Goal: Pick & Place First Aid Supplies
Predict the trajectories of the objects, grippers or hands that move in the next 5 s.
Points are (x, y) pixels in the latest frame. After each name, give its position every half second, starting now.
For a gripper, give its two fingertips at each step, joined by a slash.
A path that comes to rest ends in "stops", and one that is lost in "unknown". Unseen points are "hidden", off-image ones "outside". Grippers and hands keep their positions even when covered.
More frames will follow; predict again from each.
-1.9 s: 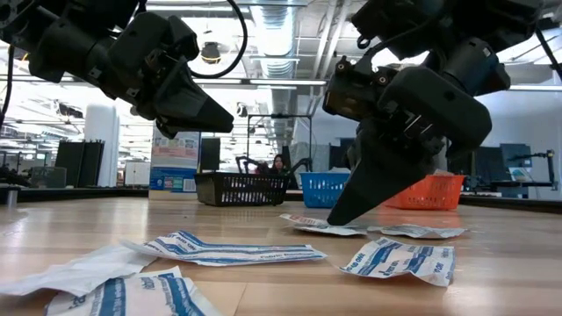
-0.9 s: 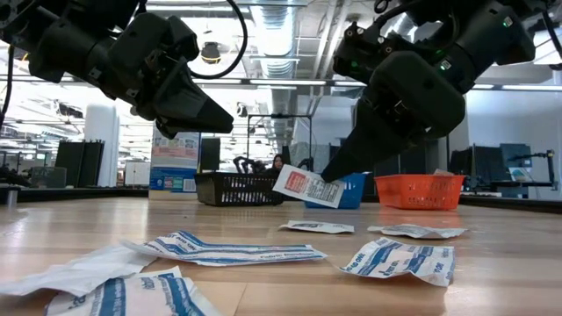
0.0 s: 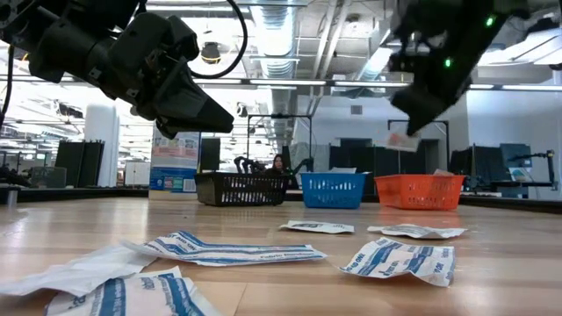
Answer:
white packet with black label: (318, 227) (318, 227) (318, 227) (318, 227) (318, 227) (331, 226) (324, 193) (264, 157) hidden hidden hidden
left gripper: (231, 128)/(232, 120) (231, 128)/(232, 120) (222, 122)/(226, 131) (270, 175)/(262, 179) (309, 217)/(291, 217) (314, 219)/(308, 219) (309, 179)/(306, 177) (253, 147)/(251, 145) (222, 162)/(212, 163) (230, 158)/(213, 163) (229, 137)/(223, 143)
right gripper: (410, 134)/(408, 133) (426, 162)/(421, 162) (411, 168)/(421, 164) (423, 128)/(431, 126) (431, 94)/(438, 94) stops

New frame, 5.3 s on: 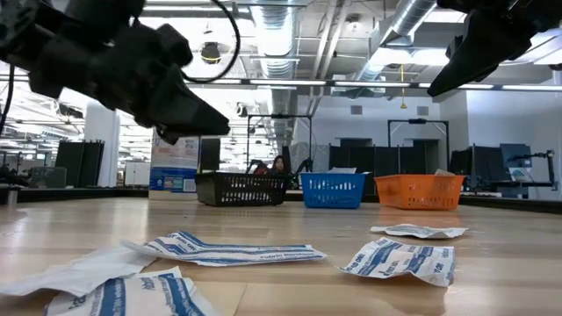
white packet with fine print: (420, 232) (420, 232) (420, 232) (412, 231) (403, 228) (398, 228) (393, 230) (390, 231) (386, 230) (367, 225) (348, 213)
left gripper: (227, 124)/(228, 130) (218, 93)/(223, 107) (218, 93)/(223, 107) (218, 93)/(223, 107) (218, 93)/(223, 107) (218, 93)/(223, 107) (218, 93)/(223, 107) (218, 93)/(223, 107) (218, 93)/(223, 107) (218, 95)/(222, 109) (228, 105)/(230, 117)
right gripper: (429, 93)/(436, 93) (426, 88)/(433, 88) (429, 147)/(425, 147) (423, 212)/(408, 208) (408, 223)/(397, 220) (394, 215)/(388, 212) (386, 205)/(376, 200) (388, 205)/(370, 199) (398, 218)/(373, 214) (382, 228)/(370, 218) (359, 216)/(354, 208)

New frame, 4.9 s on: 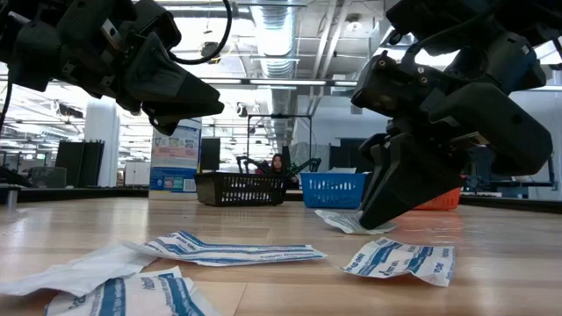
white packet with fine print: (355, 222) (323, 175) (316, 166) (307, 159) (304, 156) (303, 152) (305, 144) (305, 142) (304, 142) (311, 134) (307, 140)
left gripper: (218, 95)/(222, 109) (268, 144)/(262, 152) (296, 164)/(287, 171) (302, 153)/(292, 159) (300, 155)/(296, 157) (297, 152)/(295, 154) (300, 146)/(298, 147) (301, 145)/(299, 146) (300, 147)/(298, 147) (308, 135)/(306, 137) (305, 141)/(302, 143)
right gripper: (366, 226)/(362, 218) (328, 176)/(324, 172) (320, 164)/(316, 160) (311, 151)/(307, 147) (312, 140)/(309, 140) (315, 117)/(315, 131) (298, 140)/(306, 143) (306, 116)/(313, 120) (323, 103)/(324, 102) (302, 121)/(310, 124) (305, 122)/(311, 124)

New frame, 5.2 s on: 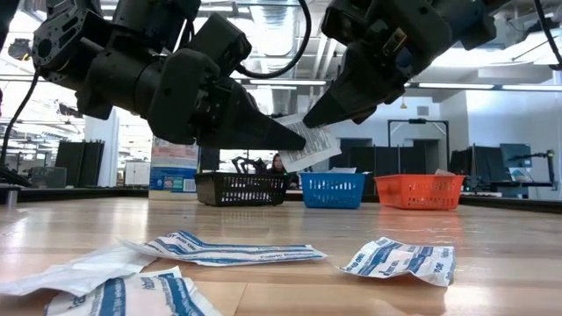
white packet with fine print: (306, 142) (309, 135) (310, 130) (306, 143) (302, 147) (283, 135) (256, 124) hidden hidden hidden hidden
blue-striped wrapped bandage: (401, 261) (401, 261) (401, 261) (401, 261) (401, 261) (401, 261) (401, 261) (401, 261) (401, 261) (401, 261) (384, 248)
blue-striped wrapped bandage: (223, 250) (223, 250) (223, 250) (223, 250) (223, 250) (223, 250) (223, 250) (223, 250) (223, 250) (223, 250) (211, 248)
left gripper: (304, 144)/(301, 146) (306, 137)/(304, 139) (308, 133)/(305, 135) (302, 146)/(299, 148) (299, 151)/(296, 153) (283, 139)/(280, 140) (257, 139)/(248, 142) (261, 139)/(248, 146) (259, 104)/(259, 116) (240, 92)/(247, 108) (238, 93)/(246, 109)
right gripper: (306, 122)/(311, 125) (309, 121)/(314, 125) (310, 124)/(315, 128) (323, 116)/(328, 119) (333, 111)/(338, 115) (336, 116)/(341, 120) (340, 121)/(345, 125) (341, 121)/(347, 125) (358, 146)/(356, 148) (396, 205)/(373, 205) (383, 229)/(366, 224)

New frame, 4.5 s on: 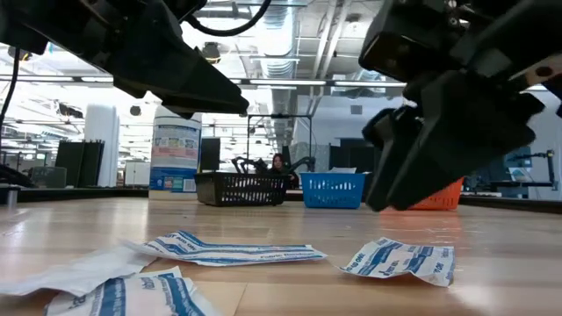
blue-striped wrapped bandage: (401, 261) (384, 248) (355, 224) (344, 178) (348, 144) hidden (337, 173) hidden hidden hidden hidden
blue-striped wrapped bandage: (223, 250) (211, 248) (194, 244) (185, 241) stops
left gripper: (240, 92)/(247, 108) (238, 93)/(246, 109) (238, 94)/(246, 110) (239, 93)/(246, 109) (240, 92)/(247, 108) (243, 95)/(250, 109) (251, 100)/(256, 113) (252, 103)/(257, 115) (252, 104)/(256, 116) (241, 137)/(250, 145) (222, 193)/(239, 193)
right gripper: (396, 205)/(373, 205) (383, 229)/(366, 224) (369, 212)/(361, 208) (353, 167)/(350, 164) (344, 145)/(341, 143) (337, 164)/(337, 162) (317, 162)/(321, 159) (328, 167)/(332, 166) (341, 160)/(345, 158) (361, 130)/(360, 123) (394, 103)/(386, 88)

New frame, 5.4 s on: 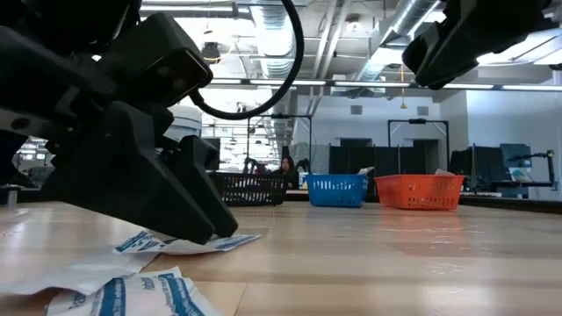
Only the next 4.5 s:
blue-striped wrapped bandage: (185, 243) (201, 231) (207, 239) (241, 231) (270, 223) (324, 187) (325, 158) (324, 153) hidden hidden
left gripper: (206, 237)/(230, 231) (237, 233)/(244, 227) (241, 190)/(249, 186) (250, 225)/(261, 219) (275, 221)/(278, 218) (320, 172)/(320, 169) (319, 148)/(318, 146) (320, 144)/(316, 143) (330, 148)/(313, 152) (298, 94)/(286, 99)
right gripper: (421, 82)/(407, 61) (414, 73)/(402, 54) (414, 73)/(402, 54) (414, 73)/(402, 54) (413, 70)/(400, 52) (410, 86)/(400, 64) (427, 114)/(408, 84) (407, 119)/(399, 88) (372, 119)/(383, 91) (322, 124)/(328, 120)

